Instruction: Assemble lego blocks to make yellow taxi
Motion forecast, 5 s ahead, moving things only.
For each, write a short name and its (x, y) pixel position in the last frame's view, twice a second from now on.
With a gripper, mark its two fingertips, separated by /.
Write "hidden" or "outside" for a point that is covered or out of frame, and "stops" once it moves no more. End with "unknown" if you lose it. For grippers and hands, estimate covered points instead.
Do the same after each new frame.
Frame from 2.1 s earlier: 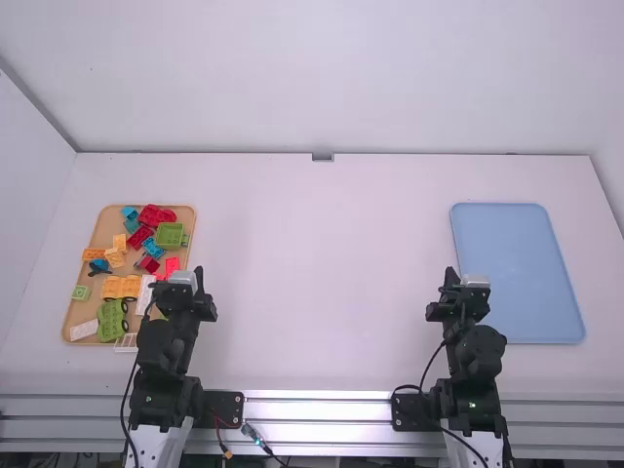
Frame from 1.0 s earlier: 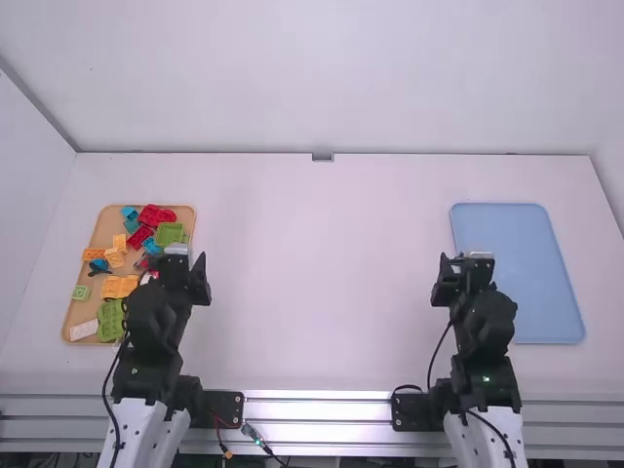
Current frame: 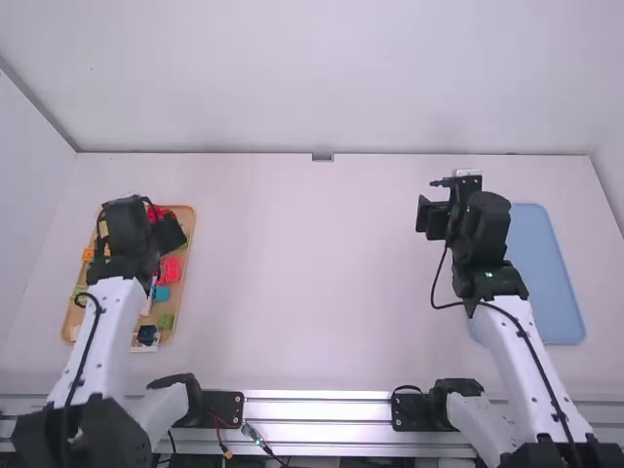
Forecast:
yellow lego car base with wheels: hidden (121, 288) (121, 288) (121, 288) (121, 288) hidden hidden hidden (223, 199) (308, 260) (323, 277)
robot's left gripper: (136, 242)/(172, 224) (111, 267)/(140, 236) (120, 277)/(141, 249) (123, 295)/(145, 261) (123, 304)/(141, 269) (125, 307)/(140, 274) (127, 300)/(136, 278) (116, 265)/(128, 244) (228, 206)/(249, 211) (312, 259)/(313, 281) (315, 263)/(316, 284)
robot's right gripper: (422, 196)/(464, 194) (402, 189)/(446, 179) (406, 185)/(451, 175) (406, 186)/(451, 175) (406, 189)/(451, 176) (406, 189)/(451, 176) (406, 190)/(451, 177) (405, 192)/(450, 179) (405, 193)/(450, 181) (405, 196)/(449, 185) (404, 198)/(449, 187)

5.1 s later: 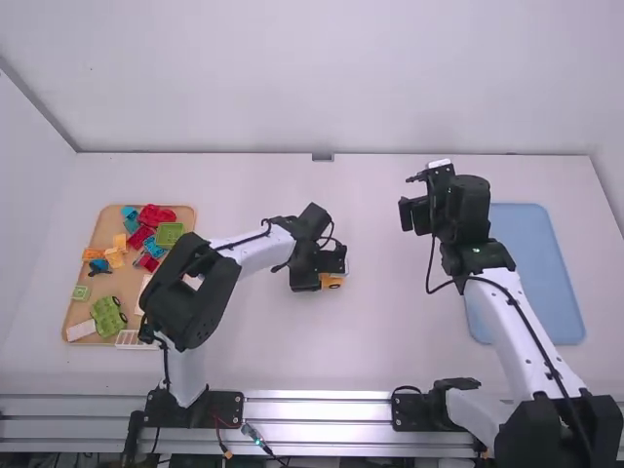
robot's left gripper: (313, 265)/(314, 289) (309, 239)/(316, 274) (197, 190)/(234, 197) (97, 223)/(137, 209) (95, 236)/(131, 226) (106, 239)/(130, 232) (105, 247)/(125, 241) (110, 249)/(129, 244) (113, 251)/(129, 245) (115, 248)/(124, 243) (110, 237)/(119, 232)

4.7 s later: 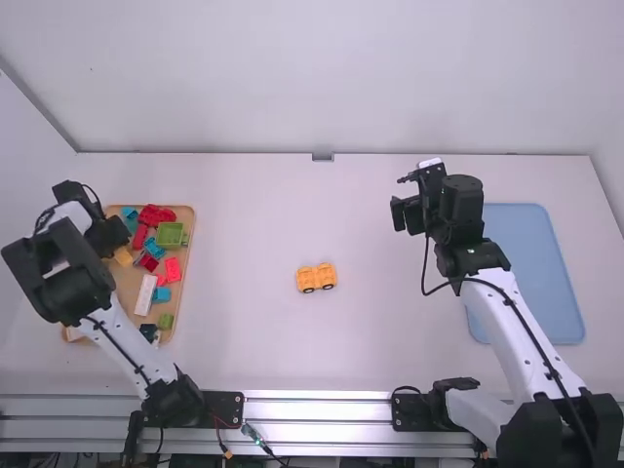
small yellow lego brick: hidden hidden hidden hidden (291, 216) (293, 213) (297, 208) (297, 207) (305, 207) (314, 208) (323, 209)
robot's left gripper: (115, 249)/(124, 243) (112, 231)/(122, 225) (146, 200)/(156, 196) (265, 210)/(270, 218) (296, 214)/(298, 225) (298, 211)/(299, 221) (302, 206)/(304, 216) (302, 205)/(304, 214) (302, 208)/(304, 218) (302, 204)/(305, 222) (300, 203)/(307, 234)
robot's right gripper: (395, 197)/(439, 184) (395, 197)/(438, 184) (378, 187)/(416, 171) (335, 204)/(347, 174) (314, 219)/(308, 188) (304, 217)/(299, 191) (298, 212)/(296, 191) (297, 211)/(296, 195) (296, 210)/(295, 196) (296, 208)/(295, 199) (305, 196)/(308, 190)

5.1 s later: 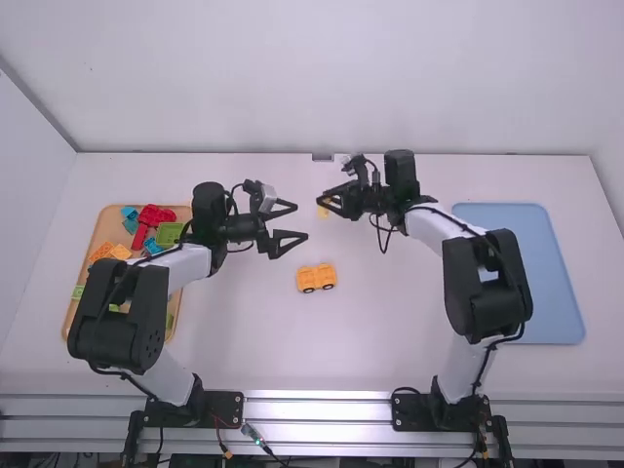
small yellow lego brick: (325, 209) (359, 245) (365, 261) (360, 264) (360, 268) (361, 272) stops
robot's left gripper: (298, 206)/(307, 235) (284, 194)/(304, 219) (276, 191)/(300, 213) (275, 191)/(299, 212) (274, 193)/(299, 214) (274, 193)/(299, 213) (274, 193)/(299, 213) (273, 192)/(297, 214) (274, 202)/(298, 225) (295, 225)/(303, 260) (297, 236)/(303, 275)
robot's right gripper: (318, 198)/(322, 194) (355, 231)/(364, 228) (362, 248)/(371, 248) (365, 263)/(370, 271) (370, 271)/(372, 280) (370, 257)/(372, 289) (364, 239)/(376, 274) (377, 190)/(414, 188) (386, 231)/(394, 196) (375, 260)/(368, 220) (358, 274)/(353, 237)

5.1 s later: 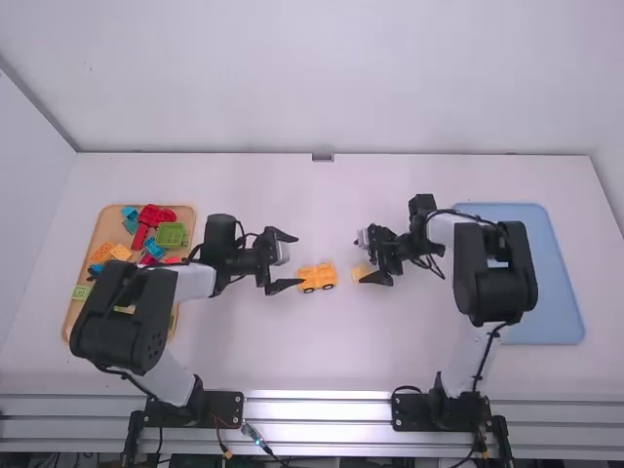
small yellow lego brick: (361, 273) (360, 272) (359, 272) (358, 271) (356, 271) (344, 268) (337, 264) (337, 259) (336, 258) (333, 263) (331, 268)
robot's left gripper: (298, 240)/(304, 279) (300, 253)/(306, 291) (305, 256)/(308, 293) (309, 258)/(314, 295) (310, 258)/(316, 290) (315, 262)/(318, 282) stops
robot's right gripper: (359, 279)/(355, 244) (362, 286)/(356, 254) (361, 277)/(359, 263) (359, 277)/(357, 268) (356, 277)/(354, 268) (344, 276)/(342, 266) (336, 272)/(334, 262) (336, 267)/(335, 257) (337, 264)/(338, 253) (332, 272)/(332, 261) (330, 275)/(330, 264)

